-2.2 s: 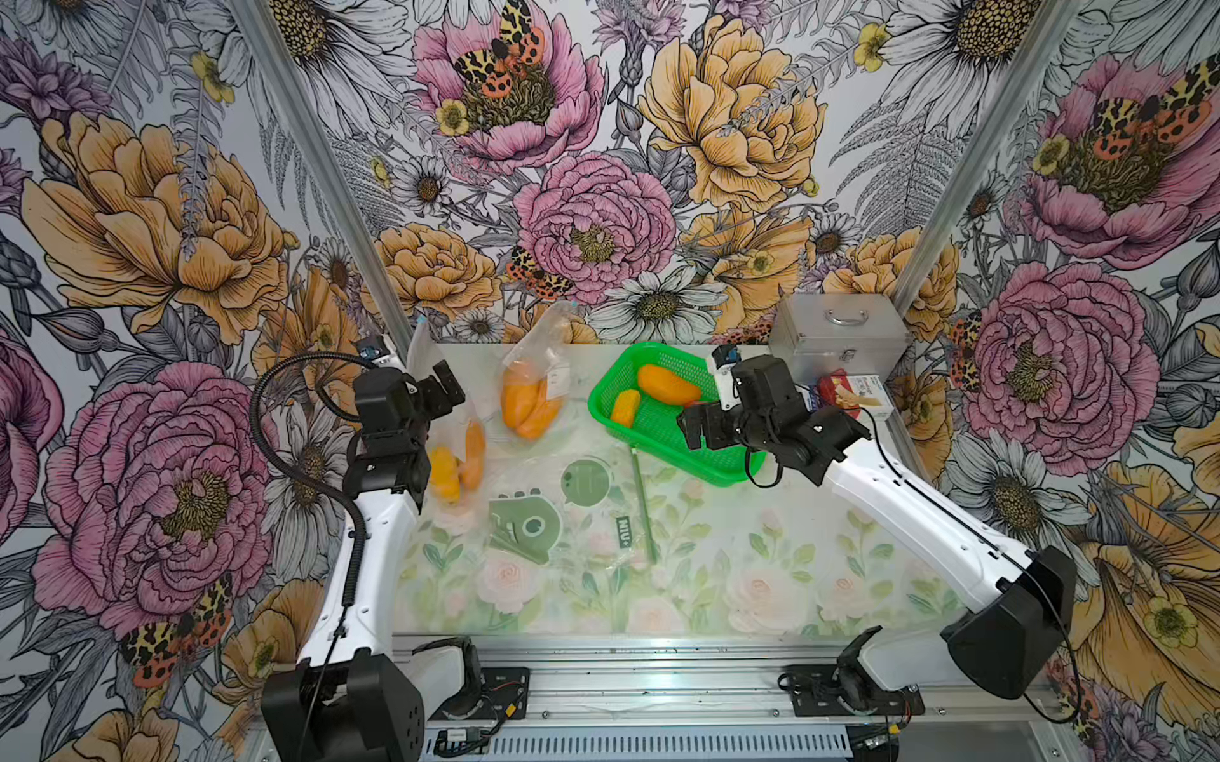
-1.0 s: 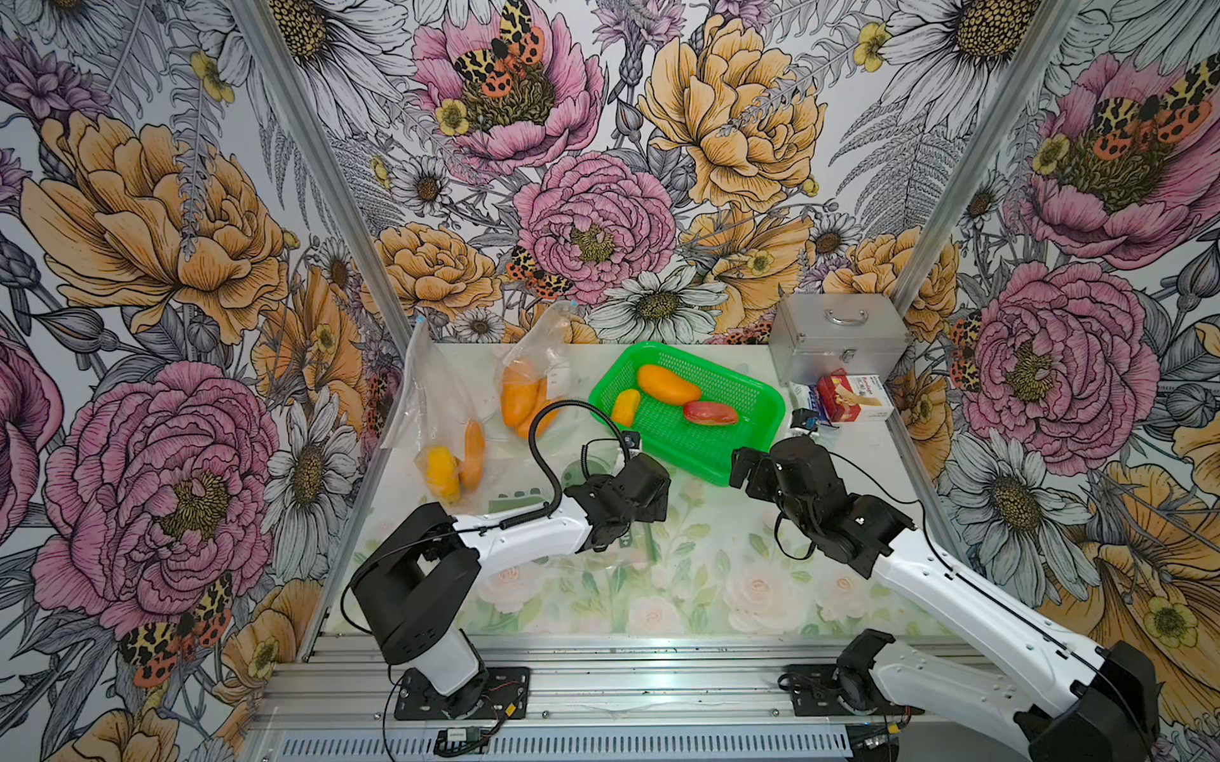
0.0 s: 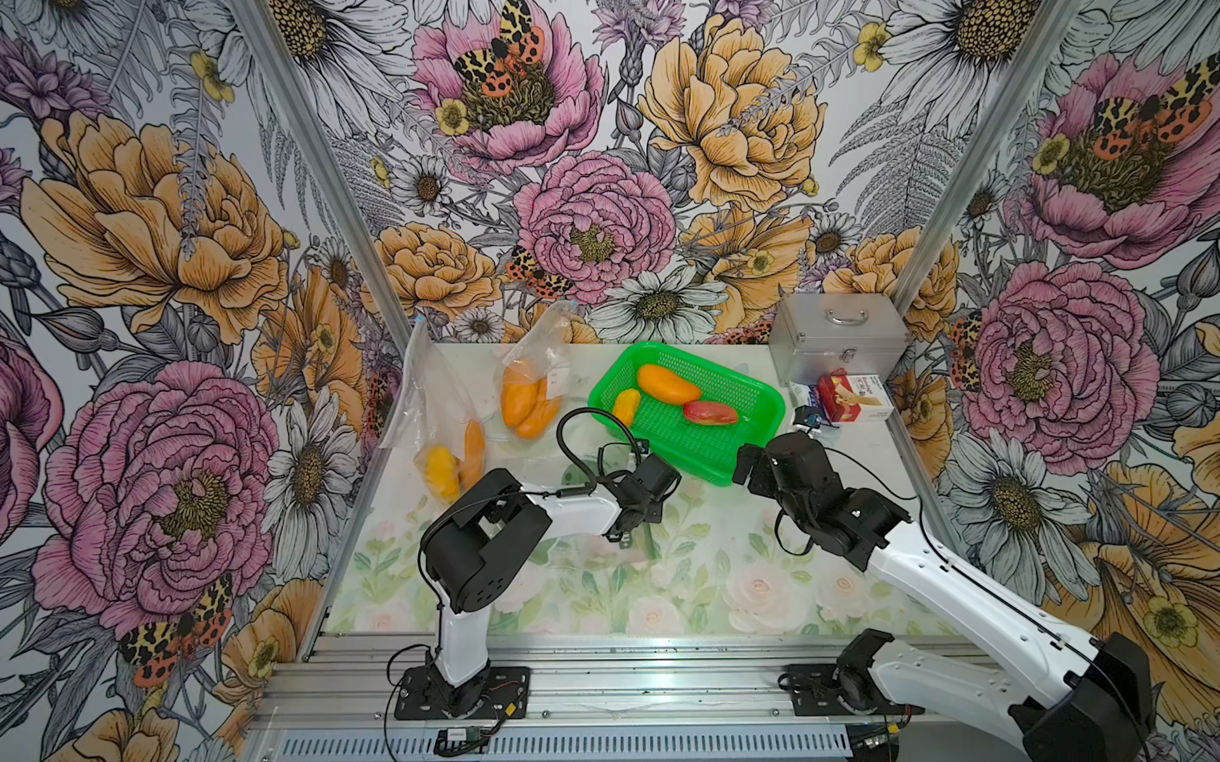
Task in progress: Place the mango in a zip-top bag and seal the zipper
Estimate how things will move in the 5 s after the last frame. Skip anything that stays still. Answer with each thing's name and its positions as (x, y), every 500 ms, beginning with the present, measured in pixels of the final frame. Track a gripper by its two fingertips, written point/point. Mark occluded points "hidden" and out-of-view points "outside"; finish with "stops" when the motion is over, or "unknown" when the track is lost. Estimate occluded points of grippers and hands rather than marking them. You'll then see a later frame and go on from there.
clear zip-top bag with green print: (568, 509) (570, 507) (574, 502) (576, 497) (577, 493) (582, 485) (587, 475) (581, 468) stops
robot's left gripper: (641, 498)/(641, 498) (644, 494)/(645, 494) (646, 476)/(646, 476) (642, 470)/(642, 470) (632, 469)/(632, 469) (603, 450)/(603, 450) (593, 444)/(593, 444) (595, 438)/(595, 438) (600, 435)/(600, 435) stops
robot's right gripper: (740, 452)/(790, 465) (720, 463)/(768, 476) (672, 468)/(709, 480) (645, 494)/(677, 500) (648, 498)/(675, 502) (663, 473)/(686, 473) (662, 463)/(693, 459) (651, 432)/(687, 426) (681, 402)/(719, 394) (683, 419)/(718, 399) (695, 427)/(728, 405)

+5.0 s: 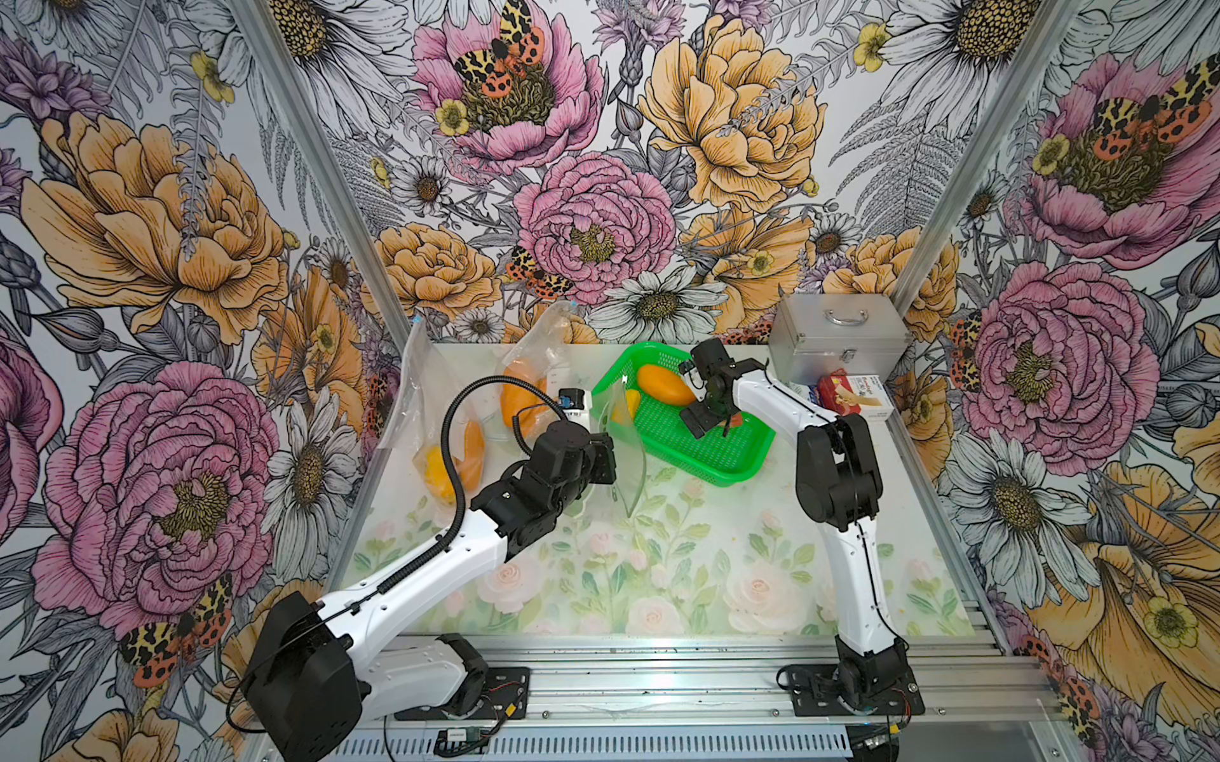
red mango: (717, 413) (719, 417) (719, 379) (633, 417) (621, 425) (604, 463) (598, 480) (602, 479) (605, 475) stops
robot's left gripper: (606, 436)/(606, 436) (606, 436)/(606, 436) (607, 436)/(607, 436) (607, 431)/(608, 431) (605, 429)/(605, 429) (605, 423)/(606, 423) (609, 425)/(609, 425) (610, 425)/(610, 425) (597, 430)/(633, 428) (600, 416)/(645, 414) (600, 424)/(631, 424)
robot's right gripper: (695, 427)/(728, 405) (708, 417)/(717, 411) (704, 378)/(718, 373) (622, 411)/(633, 408) (611, 418)/(622, 416) (605, 433)/(630, 428) (632, 416)/(659, 413) (645, 449)/(651, 449) (642, 433)/(643, 433) stops

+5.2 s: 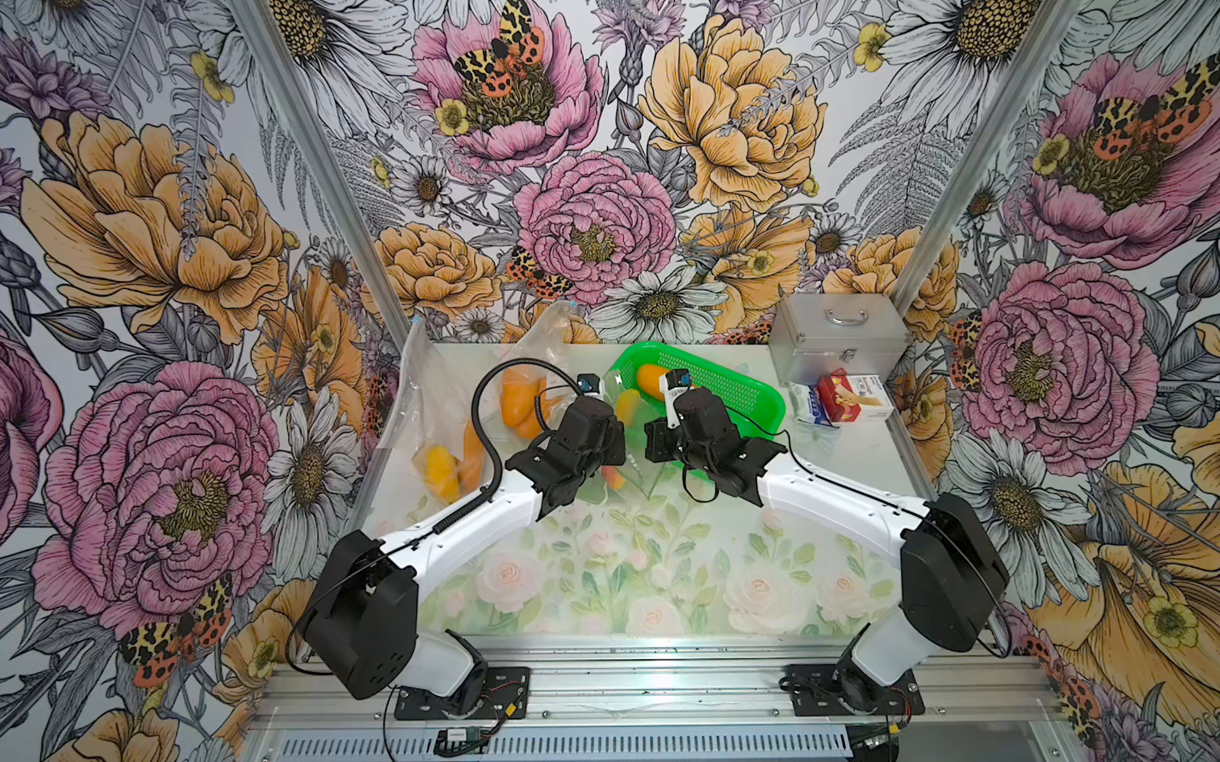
red mango: (610, 471) (604, 474) (589, 488) (588, 485) stops
small yellow mango: (625, 408) (625, 408) (625, 408) (625, 408) (625, 408) (627, 407) (628, 406) (641, 408) (665, 400) (629, 411) (629, 431)
robot's left gripper: (610, 428)/(610, 428) (599, 442)/(599, 442) (588, 439)/(588, 439) (586, 433)/(586, 433) (586, 432)/(586, 432) (587, 430)/(587, 430) (589, 430)/(589, 430) (590, 430)/(590, 430) stops
robot's right gripper: (647, 427)/(647, 427) (656, 416)/(675, 415) (647, 389)/(675, 379) (635, 399)/(662, 399) (621, 394)/(644, 402) (617, 404)/(641, 413) (622, 403)/(629, 405) (640, 404)/(647, 406) (663, 392)/(672, 393) (630, 404)/(638, 403) (628, 429)/(637, 427)

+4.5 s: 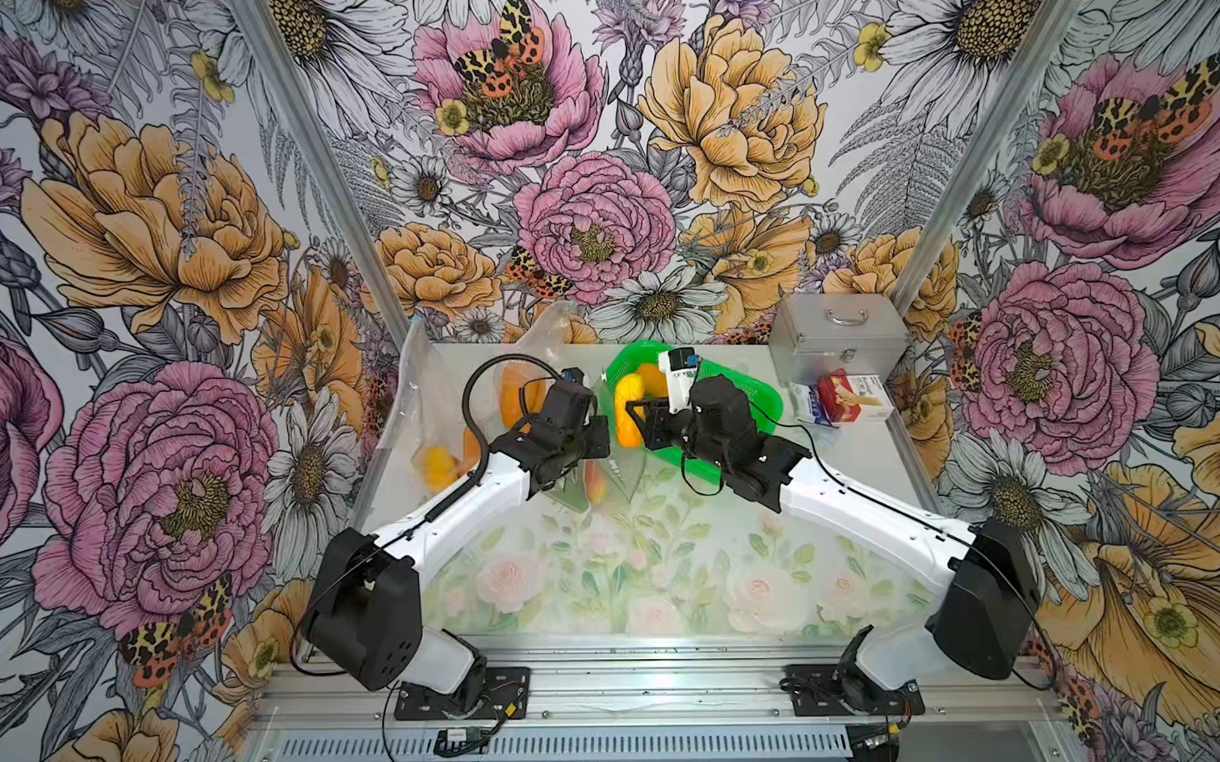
small yellow mango: (629, 411) (629, 431) (623, 447) (618, 464) (619, 466) stops
robot's right gripper: (630, 404)/(638, 403) (628, 429)/(637, 427) (620, 431)/(648, 424) (641, 367)/(676, 358) (651, 396)/(690, 381) (647, 388)/(681, 368) (638, 389)/(669, 367) (637, 394)/(667, 373) (643, 404)/(666, 386) (650, 401)/(673, 387) (652, 388)/(682, 375)

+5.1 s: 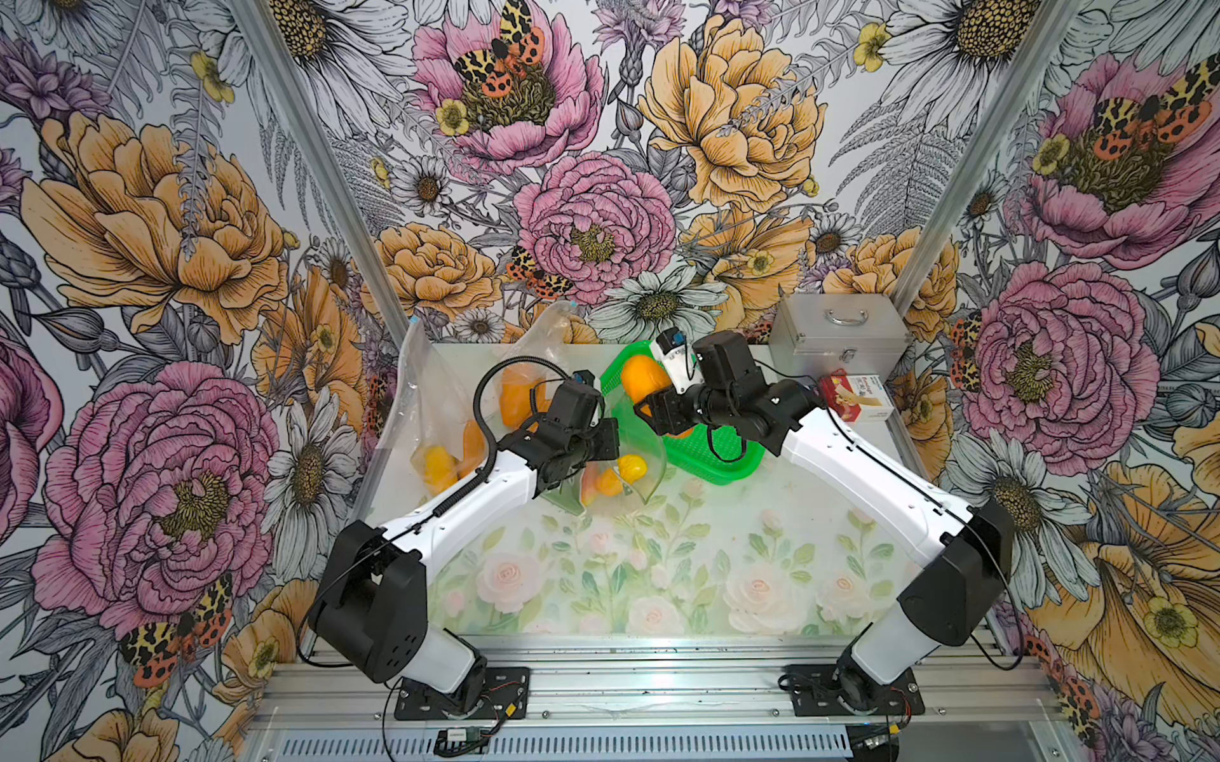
clear zip-top bag with green print: (604, 455) (605, 454) (607, 451) (609, 451) (610, 451) (610, 451) (609, 451) (615, 449) (634, 451) (657, 462) (668, 474)
red mango: (593, 484) (593, 484) (595, 483) (598, 481) (597, 480) (597, 480) (596, 480) (607, 481) (635, 486) (663, 497) (680, 511)
small yellow mango: (623, 472) (622, 472) (620, 472) (621, 471) (621, 471) (621, 471) (624, 468) (636, 466) (660, 473) (686, 490) (698, 498)
large orange mango: (656, 394) (647, 443) (646, 445) (641, 445) (632, 454) (629, 456) (615, 461) (607, 469) (630, 472) (651, 476) (660, 490)
robot's left gripper: (611, 434)/(611, 434) (610, 431)/(610, 431) (624, 434)/(624, 434) (620, 430)/(620, 430) (619, 430)/(619, 430) (619, 431)/(619, 431) (618, 432)/(618, 432) (606, 415)/(606, 415) (623, 423)/(641, 421) (535, 407)/(555, 408) (579, 446)/(597, 473)
robot's right gripper: (638, 407)/(667, 394) (626, 451)/(656, 443) (624, 446)/(655, 441) (621, 444)/(665, 435) (659, 428)/(693, 425) (667, 455)/(688, 458) (663, 460)/(663, 460) (671, 431)/(671, 431) (678, 430)/(678, 430) (694, 405)/(695, 405) (702, 425)/(702, 425)

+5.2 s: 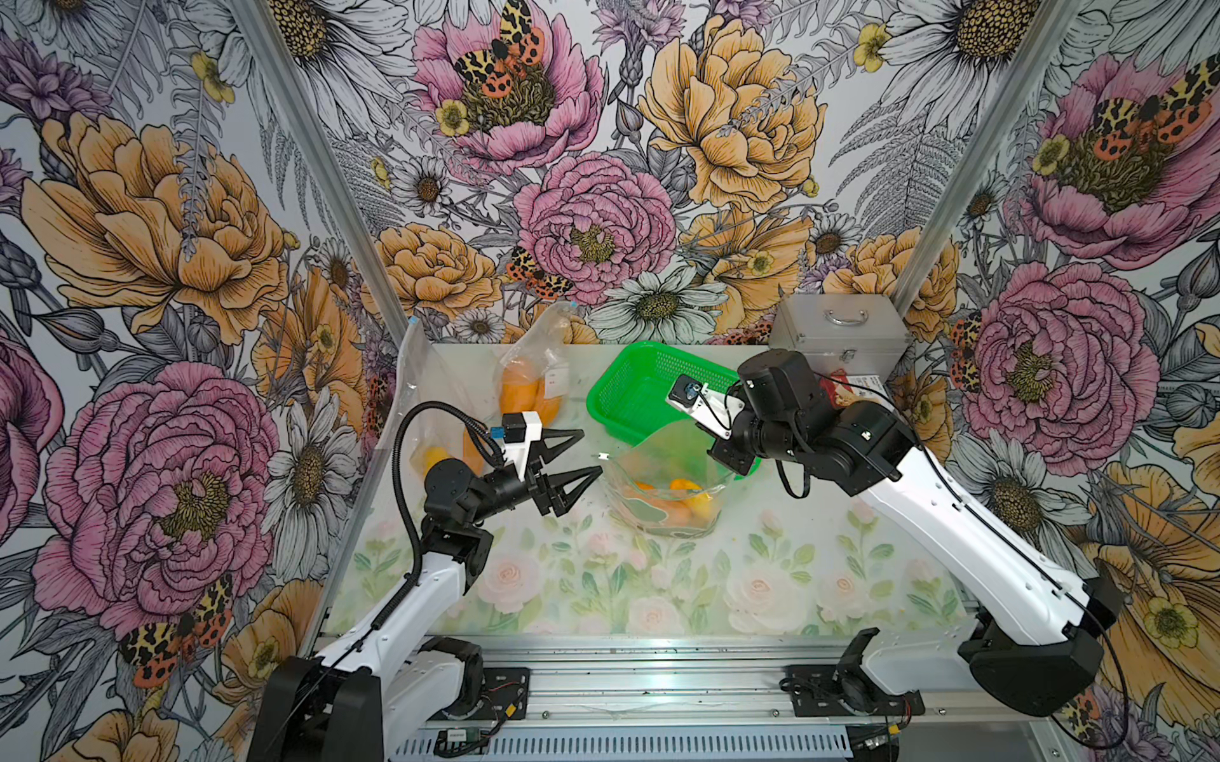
clear zip-top bag with green print: (669, 478) (667, 478) (660, 477) (652, 475) (646, 475) stops
red mango: (679, 512) (679, 511) (665, 513) (651, 515) (641, 516) stops
small yellow mango: (698, 503) (694, 499) (685, 498) (676, 498) stops
large orange mango: (660, 493) (652, 501) (639, 506) (626, 511) stops
robot's left gripper: (584, 434)/(601, 469) (599, 438)/(603, 461) (592, 439)/(596, 462) (601, 449)/(601, 449) (606, 439)/(606, 439) (607, 441)/(607, 441) (608, 442)/(608, 443) (605, 439)/(605, 439) (602, 434)/(602, 434) (597, 430)/(598, 430) (586, 423)/(586, 423)
robot's right gripper: (699, 424)/(699, 424) (695, 419)/(695, 419) (694, 419)/(694, 419) (691, 422)/(694, 417) (652, 414)/(660, 387) (605, 440)/(606, 415) (601, 443)/(603, 421) (603, 437)/(604, 425) (604, 433)/(604, 429) (615, 428)/(615, 425) (631, 429)/(632, 425)

